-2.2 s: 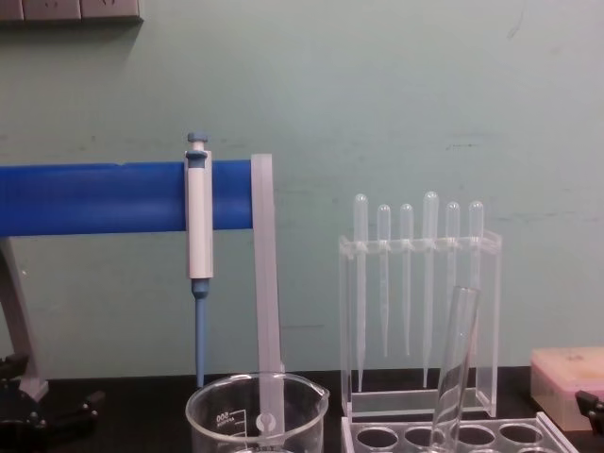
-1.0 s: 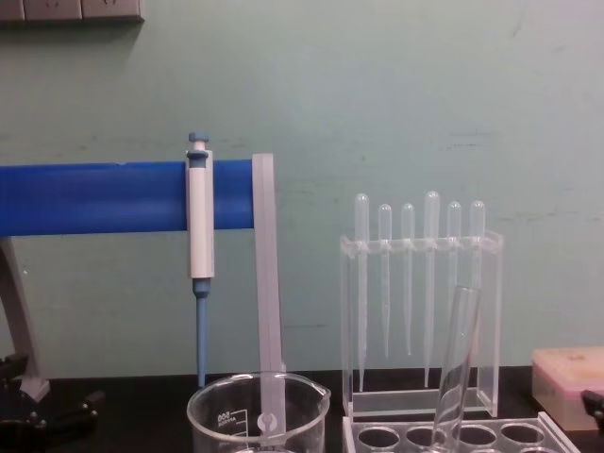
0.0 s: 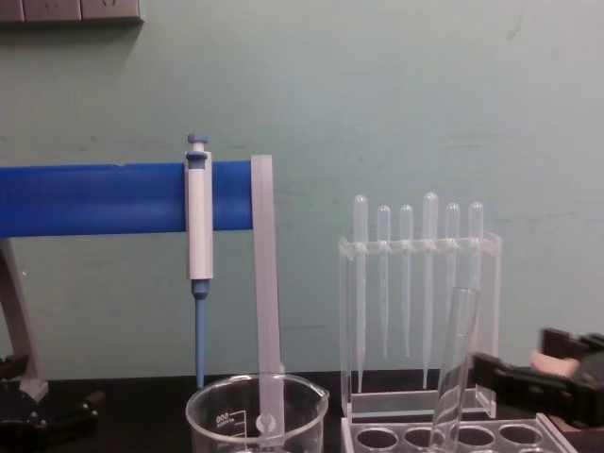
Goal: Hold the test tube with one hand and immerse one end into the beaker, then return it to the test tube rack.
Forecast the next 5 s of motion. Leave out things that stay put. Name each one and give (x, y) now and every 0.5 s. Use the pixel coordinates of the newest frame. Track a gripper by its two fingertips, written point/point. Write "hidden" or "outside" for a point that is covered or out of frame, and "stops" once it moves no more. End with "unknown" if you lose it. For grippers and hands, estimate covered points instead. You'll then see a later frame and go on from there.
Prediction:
glass test tube: (448, 412) (448, 412) (450, 413) (458, 403) (463, 370) (455, 322) (449, 287) (450, 288) (422, 269) (344, 230) (279, 251)
right gripper: (477, 368)/(545, 342) (402, 332)/(469, 331) (404, 330)/(449, 333) (417, 320)/(441, 321) (419, 288)/(436, 285) (404, 237)/(420, 231) (391, 203)/(407, 197) (393, 205)/(408, 199) (365, 186)/(381, 180) (289, 144)/(305, 138) (223, 166)/(241, 161)

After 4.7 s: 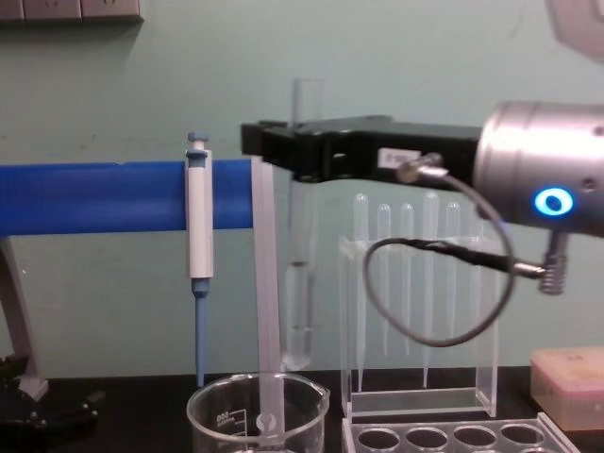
glass test tube: (302, 225) (263, 269) (258, 345) (258, 364) (258, 383) (258, 392) stops
right gripper: (245, 139)/(262, 134) (209, 185)/(226, 179) (202, 264)/(220, 256) (203, 285)/(220, 276) (204, 306)/(221, 296) (203, 315)/(220, 305) stops

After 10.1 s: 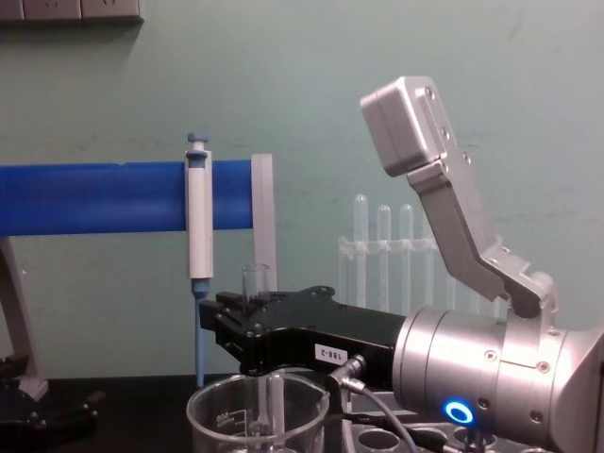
glass test tube: (258, 391) (258, 391) (258, 391) (258, 391) (258, 391) (258, 391) (258, 369) (258, 315) (286, 248) (320, 177) (402, 198)
right gripper: (203, 314)/(220, 304) (203, 314)/(220, 304) (203, 314)/(220, 304) (203, 314)/(220, 304) (203, 314)/(220, 304) (203, 314)/(220, 304) (202, 292)/(219, 282) (200, 235)/(218, 227) (228, 165)/(246, 159) (263, 91)/(280, 88) (348, 114)/(364, 109)

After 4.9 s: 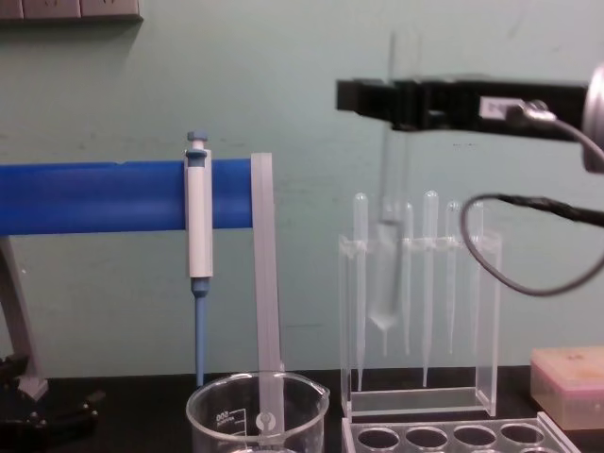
glass test tube: (394, 180) (433, 270) (433, 318) (433, 343) (432, 361) (431, 379) (431, 398) (428, 410) stops
right gripper: (341, 95)/(357, 92) (377, 187)/(393, 181) (375, 236)/(391, 229) (375, 260)/(391, 253) (373, 281)/(389, 273) (372, 302)/(388, 294) (371, 321)/(387, 312) (362, 329)/(390, 315) (353, 281)/(409, 257) (403, 210)/(475, 186) (549, 238)/(602, 217)

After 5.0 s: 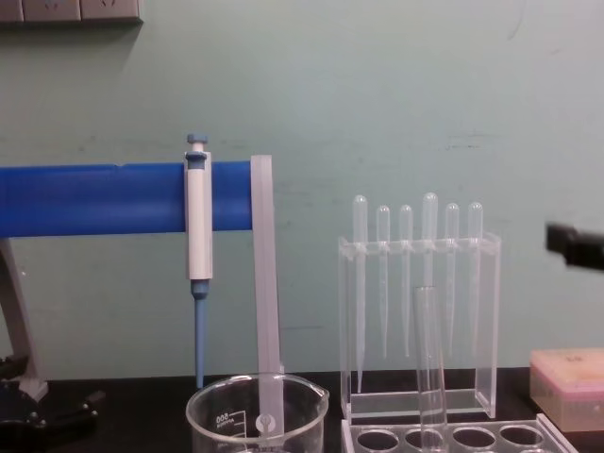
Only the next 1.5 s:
right gripper: (549, 238)/(602, 217) (582, 350)/(602, 324) (578, 370)/(602, 343) (576, 381)/(602, 354)

